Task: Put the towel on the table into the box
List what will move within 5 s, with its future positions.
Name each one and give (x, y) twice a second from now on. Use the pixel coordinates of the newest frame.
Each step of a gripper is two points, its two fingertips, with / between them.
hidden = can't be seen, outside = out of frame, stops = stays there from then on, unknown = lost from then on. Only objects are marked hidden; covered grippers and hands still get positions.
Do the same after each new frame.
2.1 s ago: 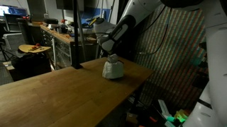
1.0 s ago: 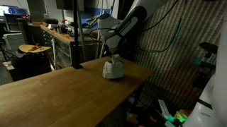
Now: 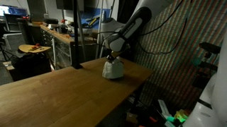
gripper: (115, 61)/(114, 62) (114, 64)/(114, 64) (113, 66)/(113, 67) (113, 67)/(113, 67) (114, 61)/(113, 62) (116, 54)/(109, 56) (115, 55)/(113, 56) (117, 57)/(117, 57) (118, 59)/(117, 59) (116, 63)/(116, 63) (116, 68)/(116, 68)

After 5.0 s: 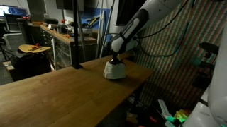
gripper: (116, 68)/(116, 68) (116, 69)/(116, 70) (116, 67)/(116, 67) (116, 58)/(116, 59) (117, 57)/(117, 57) (120, 63)/(119, 63) (122, 67)/(122, 67) (125, 69)/(125, 69) (124, 72)/(124, 72) (124, 75)/(123, 75) (124, 73)/(120, 75)

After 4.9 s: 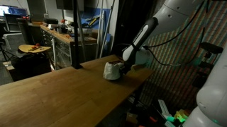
gripper: (124, 74)/(121, 76) (123, 71)/(116, 74) (125, 72)/(120, 74) (126, 74)/(125, 74) (127, 74)/(124, 75) (127, 72)/(121, 75) (128, 72)/(122, 75) (126, 71)/(121, 73) (123, 73)/(120, 74) (121, 74)/(121, 74) (122, 72)/(121, 72)

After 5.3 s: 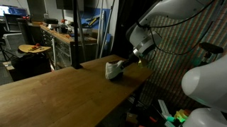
gripper: (122, 69)/(122, 69) (120, 65)/(120, 65) (117, 61)/(117, 61) (118, 62)/(117, 62) (116, 62)/(116, 63) (115, 61)/(115, 61) (114, 62)/(113, 62) (111, 64)/(111, 64) (111, 64)/(111, 65) (116, 66)/(115, 66) (116, 67)/(116, 67)

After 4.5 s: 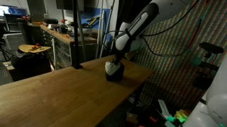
white towel: (112, 68) (112, 68) (112, 68) (110, 68) (107, 69) (105, 69) (104, 70) (103, 71) stops
black box with red pattern: (115, 71) (115, 71) (114, 71) (113, 72) (111, 74) (109, 75) (108, 76) (108, 77) stops
gripper: (116, 66)/(115, 66) (116, 67)/(116, 67) (115, 67)/(115, 68) (115, 69)/(114, 69) (112, 70)/(111, 70) (109, 69)/(109, 69) (110, 71)/(109, 71) (110, 72)/(109, 72) (107, 75)/(106, 75) (108, 75)/(107, 75) (111, 75)/(107, 74)

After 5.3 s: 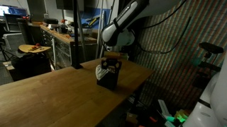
gripper: (115, 74)/(106, 74) (117, 69)/(106, 70) (112, 67)/(104, 68) (106, 68)/(106, 68) (106, 67)/(106, 67) (107, 68)/(106, 68) (107, 73)/(107, 73) (109, 77)/(109, 77) (110, 77)/(109, 77) (110, 73)/(110, 73) (110, 65)/(110, 65)

